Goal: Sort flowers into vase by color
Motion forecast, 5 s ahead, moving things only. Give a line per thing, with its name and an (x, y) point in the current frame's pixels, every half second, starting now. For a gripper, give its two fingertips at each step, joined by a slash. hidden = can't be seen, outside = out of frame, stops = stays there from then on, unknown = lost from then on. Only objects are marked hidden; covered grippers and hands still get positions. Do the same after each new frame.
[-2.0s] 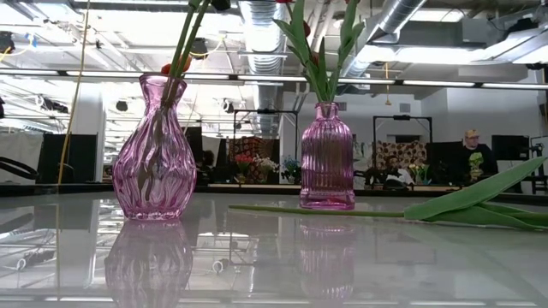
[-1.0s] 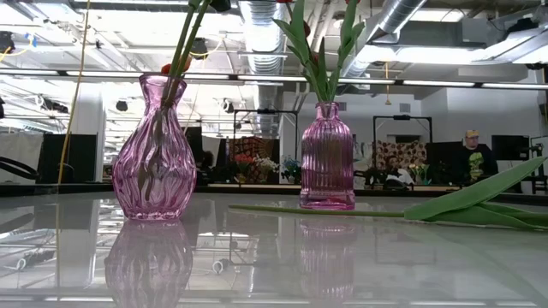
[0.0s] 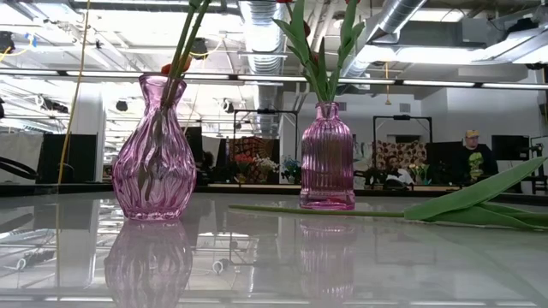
pink tulip with green leaves: hidden hidden hidden hidden (246, 5) (235, 13) (233, 17) (233, 17) (227, 11) hidden hidden

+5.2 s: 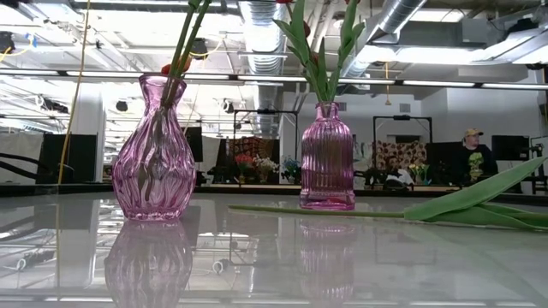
pink tulip with green leaves: hidden (170, 17) (166, 36) (160, 43) (152, 51) (146, 57) (146, 59) (147, 62) (142, 70) (137, 80) (136, 85)
pear-shaped pink glass vase: (155, 154) (155, 154) (155, 154) (152, 154) (139, 155) (131, 155) stops
robot's right gripper: outside (393, 7)/(391, 22) (392, 12)/(390, 26) (391, 9)/(389, 24) (391, 10)/(389, 24) (391, 9)/(389, 24) (391, 9)/(389, 24) (391, 9)/(389, 24) (391, 9)/(389, 24) (391, 9)/(389, 24) outside/(396, 18)

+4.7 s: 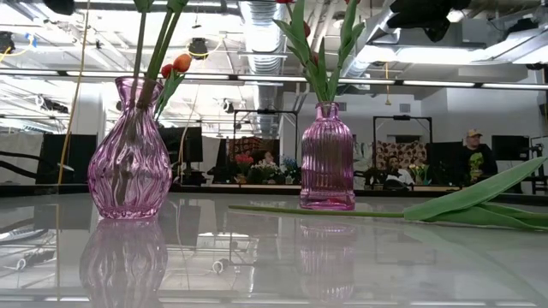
orange tulip with green leaves: hidden hidden hidden hidden hidden hidden hidden (535, 194) (517, 163) (486, 86) (469, 33)
robot's right gripper: (392, 9)/(389, 24) (417, 6)/(412, 27) (488, 90)/(498, 104) outside outside outside outside outside outside (472, 81)/(473, 83) (435, 4)/(436, 6)

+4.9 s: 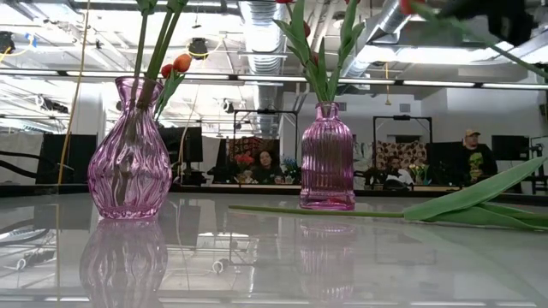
orange tulip with green leaves: (469, 33) hidden hidden hidden hidden (336, 17) (334, 21) (334, 21) (330, 22) (324, 23) hidden
robot's right gripper: (440, 19)/(440, 21) outside outside outside outside outside outside outside outside outside outside

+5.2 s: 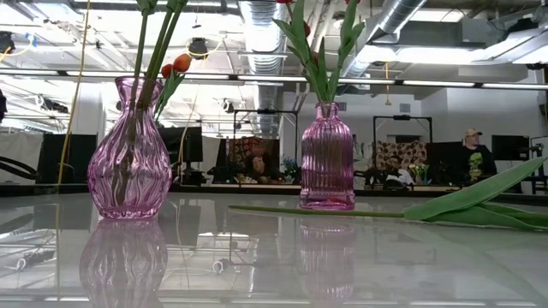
orange tulip with green leaves: hidden hidden hidden hidden hidden hidden (156, 58) (155, 73) (152, 98) (149, 107) (147, 115)
robot's left gripper: outside outside outside (160, 25)/(160, 24) (147, 21)/(147, 21) (156, 48)/(156, 48) (156, 57)/(157, 57) (156, 64)/(157, 64) (146, 75)/(156, 74) (140, 66)/(149, 63) (152, 59)/(155, 51)
robot's right gripper: outside outside (390, 48)/(398, 51) (394, 88)/(400, 94) (392, 97)/(396, 104) (384, 128)/(390, 131) (384, 131)/(389, 134) (384, 132)/(389, 134) (384, 132)/(389, 134) (377, 117)/(380, 120) (379, 107)/(383, 120)

